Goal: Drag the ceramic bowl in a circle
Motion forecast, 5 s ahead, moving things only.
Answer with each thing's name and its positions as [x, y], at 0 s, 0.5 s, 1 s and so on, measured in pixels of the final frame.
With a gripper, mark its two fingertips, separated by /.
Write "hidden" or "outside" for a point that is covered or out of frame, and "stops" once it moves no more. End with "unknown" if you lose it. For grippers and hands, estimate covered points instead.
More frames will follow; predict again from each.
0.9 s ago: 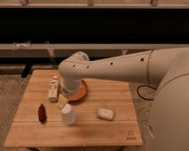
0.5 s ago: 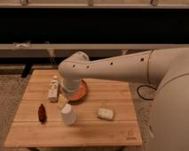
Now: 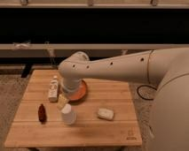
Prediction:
orange ceramic bowl: [74, 89] [74, 89] [74, 89] [74, 89] [74, 89] [74, 89] [74, 89] [73, 89] [75, 92] [81, 94] [89, 97]
robot's right gripper: [60, 109]/[74, 92] [60, 109]/[74, 92] [60, 109]/[74, 92] [63, 104]/[76, 88] [72, 92]/[85, 78] [76, 91]/[88, 78] [78, 93]/[91, 82] [81, 93]/[93, 85] [86, 92]/[90, 89] [92, 89]/[96, 87] [105, 87]/[109, 85]

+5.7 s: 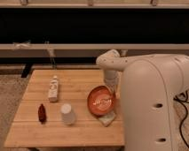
orange ceramic bowl: [101, 101] [89, 96] [76, 90] [88, 87] [100, 83] [104, 90] [105, 96] [89, 99] [84, 100] [86, 97] [87, 97]
white plastic cup: [68, 114] [68, 114] [68, 114] [68, 114] [68, 114] [68, 114] [68, 114] [68, 114] [66, 114] stops
robot's right gripper: [111, 94]/[115, 91] [95, 93]/[99, 90] [85, 84]/[88, 82] [92, 75]/[96, 72] [107, 76]/[111, 73] [119, 83]/[124, 80] [115, 89]/[120, 87] [98, 91]/[102, 89] [89, 94]/[98, 88] [90, 92]/[102, 83] [89, 91]/[102, 82]

